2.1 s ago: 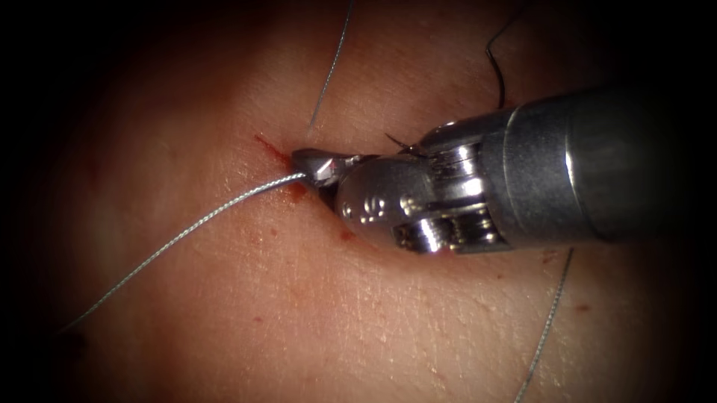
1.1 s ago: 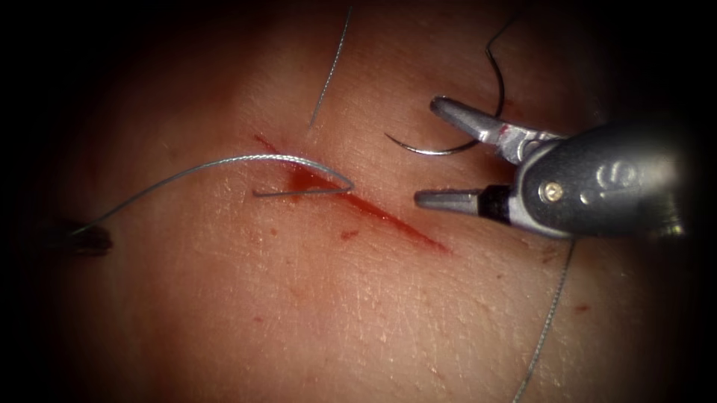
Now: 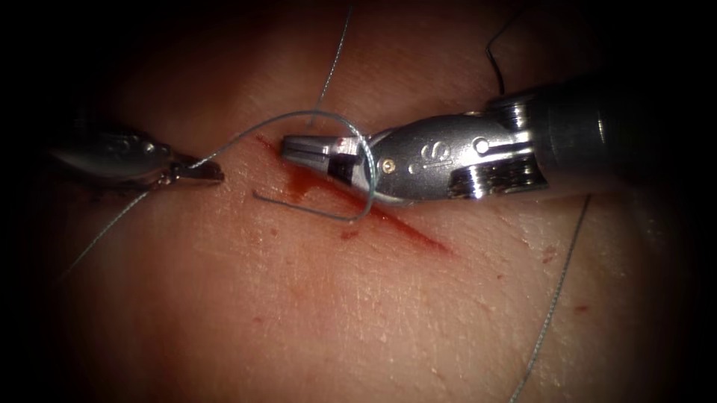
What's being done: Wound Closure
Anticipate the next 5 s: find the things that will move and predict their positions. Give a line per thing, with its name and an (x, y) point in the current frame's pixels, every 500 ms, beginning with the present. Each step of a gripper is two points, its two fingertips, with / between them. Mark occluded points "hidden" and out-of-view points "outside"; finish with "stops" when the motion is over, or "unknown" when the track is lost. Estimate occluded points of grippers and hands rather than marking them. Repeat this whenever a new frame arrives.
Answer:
blue-green suture thread: (297, 157) (293, 161) (290, 165) (288, 169) (281, 170) (268, 168) (248, 166) (244, 169) (254, 168) (279, 166) (292, 164)
left gripper: (221, 170)/(223, 179) (228, 186)/(230, 194) (235, 202)/(237, 210) (212, 220)/(214, 229) (199, 191)/(201, 200) (209, 119)/(212, 128) (237, 94)/(241, 103) (254, 100)/(257, 109) (253, 119)/(256, 126) (245, 151)/(247, 160) (242, 156)/(246, 165)
right gripper: (282, 142)/(281, 151) (261, 119)/(253, 155) (240, 95)/(225, 159) (235, 93)/(218, 161) (223, 118)/(209, 177) (203, 155)/(196, 197) (185, 174)/(180, 212) (177, 179)/(172, 218) (198, 158)/(189, 201) (267, 114)/(253, 151) (311, 100)/(287, 132)

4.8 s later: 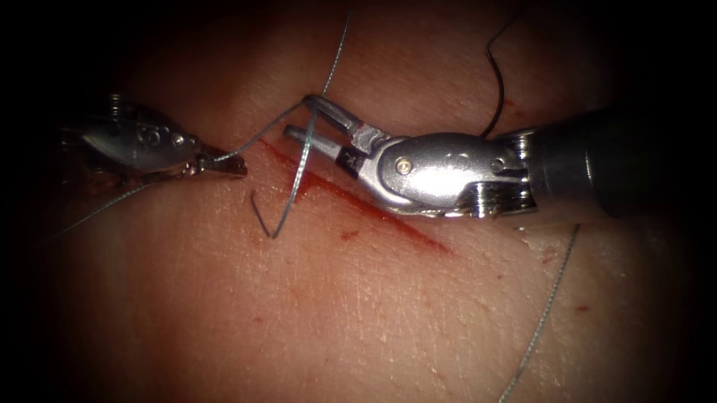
blue-green suture thread: (291, 166) (294, 161) (291, 153) (290, 161) (287, 165) (283, 164) (277, 162) (259, 161) (241, 160) (239, 160) (260, 159)
left gripper: (243, 165)/(247, 174) (241, 143)/(244, 152) (243, 124)/(247, 133) (244, 152)/(247, 161) (232, 174)/(233, 183) (200, 186)/(201, 195) (181, 186)/(182, 195) (215, 137)/(216, 146) (249, 88)/(251, 97) (270, 81)/(272, 90) (265, 105)/(268, 114)
right gripper: (306, 100)/(286, 130) (318, 101)/(290, 134) (241, 129)/(221, 165) (228, 96)/(206, 131) (225, 77)/(198, 116) (236, 79)/(200, 130) (239, 86)/(197, 147) (212, 111)/(176, 175) (185, 136)/(155, 204) (179, 140)/(152, 213) (214, 118)/(182, 193)

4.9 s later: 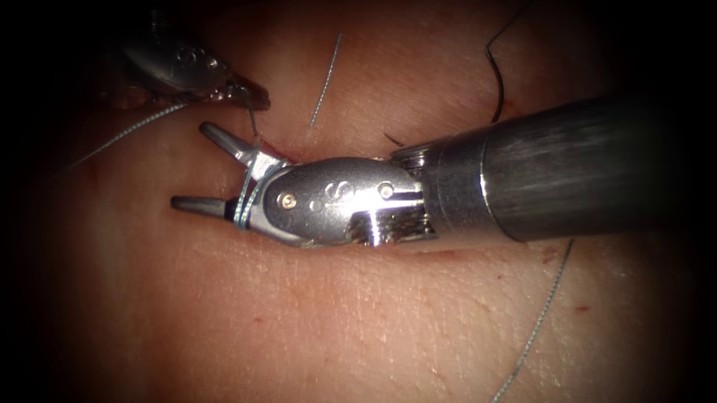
blue-green suture thread: (253, 160) (287, 156) (302, 154) (301, 151) (297, 150) (295, 145) (286, 135) (271, 131) (280, 143) stops
left gripper: (267, 97)/(269, 106) (260, 137)/(262, 145) (255, 159)/(257, 167) (260, 165)/(262, 174) (270, 161)/(272, 170) (260, 149)/(262, 158) (249, 76)/(251, 85) outside outside outside outside
right gripper: (202, 127)/(173, 201) (263, 86)/(221, 157) (309, 77)/(257, 136) (334, 77)/(280, 124) (341, 74)/(287, 114) (317, 84)/(291, 103) (278, 102)/(271, 108) (243, 129)/(236, 136) (226, 180)/(218, 187) (219, 198)/(212, 205) (194, 200)/(186, 207)

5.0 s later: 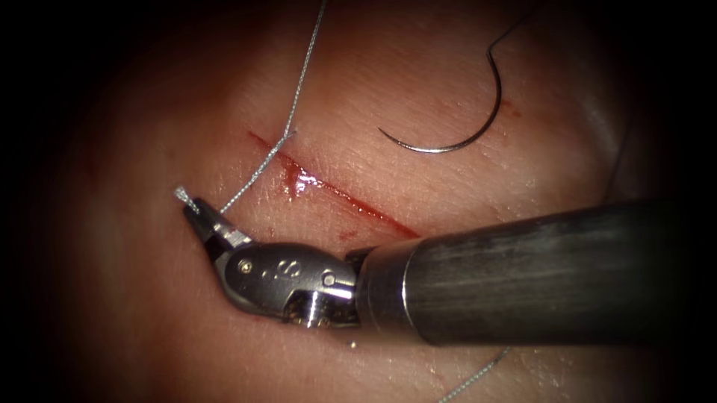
blue-green suture thread: (279, 142) (276, 144) (274, 148) (276, 148) (282, 143) (283, 142) (277, 144) (272, 154) (263, 164) (259, 167) (258, 177)
left gripper: outside outside outside outside outside outside (189, 127)/(188, 137) (224, 172)/(225, 181) (246, 171)/(248, 180) (251, 167)/(254, 175) (251, 167)/(253, 175)
right gripper: (194, 200)/(186, 207) (185, 216)/(178, 222) (179, 228)/(171, 234) (190, 242)/(168, 270) (222, 251)/(183, 312) (244, 197)/(219, 236) (252, 102)/(245, 111) (227, 72)/(221, 82) (196, 102)/(194, 112) (184, 135)/(186, 146) (185, 189)/(207, 221)

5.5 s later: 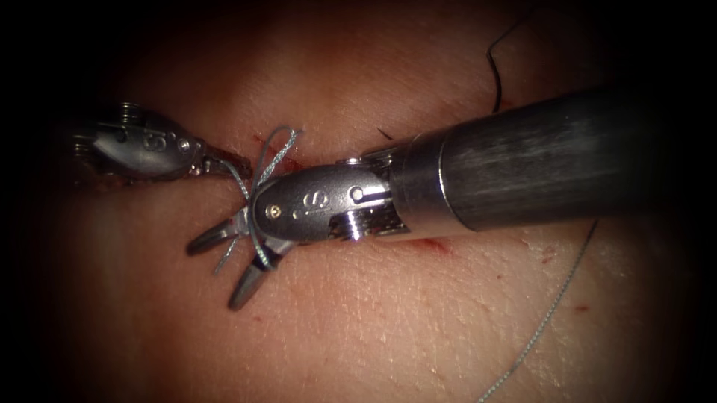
blue-green suture thread: (258, 188) (251, 182) (262, 185) (260, 179) (257, 182) (251, 183) (249, 179) (248, 188) (247, 206) (249, 187) (251, 173)
left gripper: (249, 167)/(251, 176) (232, 180)/(233, 189) (162, 234)/(163, 243) (82, 275)/(84, 283) (99, 301)/(101, 309) (99, 308)/(101, 316) (92, 304)/(94, 311) (91, 296)/(92, 304) (94, 285)/(93, 294) (136, 193)/(135, 203) (190, 122)/(189, 133)
right gripper: (188, 250)/(233, 307) (213, 241)/(221, 252) (256, 204)/(262, 215) (318, 137)/(323, 148) (334, 114)/(338, 125) (340, 103)/(343, 114) (351, 86)/(353, 97) (354, 70)/(346, 104) (347, 63)/(324, 134) (254, 104)/(230, 171) (190, 140)/(167, 205)

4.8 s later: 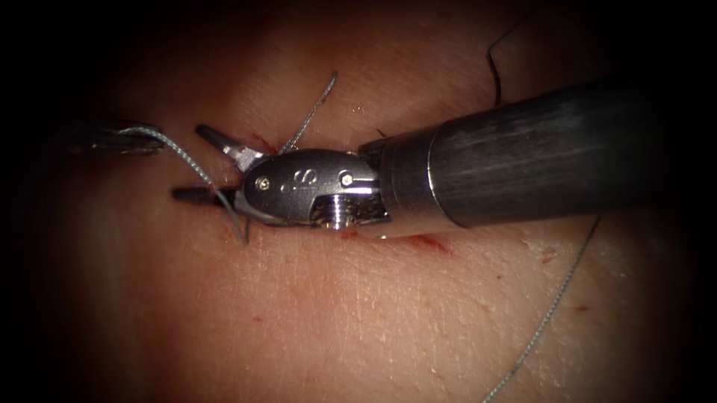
blue-green suture thread: (250, 176) (252, 168) (255, 168) (274, 157) (279, 153) (279, 148) (277, 139) (274, 137) stops
left gripper: (161, 138)/(160, 148) (232, 100)/(233, 110) (248, 127)/(249, 137) (241, 141)/(240, 151) (243, 170)/(242, 179) (253, 175)/(252, 184) (257, 177)/(256, 186) (255, 181)/(255, 190) (254, 141)/(254, 150) (251, 72)/(252, 81) (249, 17)/(250, 26)
right gripper: (198, 129)/(174, 194) (178, 158)/(157, 223) (183, 146)/(158, 210) (244, 119)/(211, 165) (293, 115)/(257, 144) (327, 110)/(282, 133) (317, 91)/(265, 114) (290, 71)/(247, 89) (276, 86)/(246, 99) (266, 124)/(248, 134) (259, 154)/(249, 162)

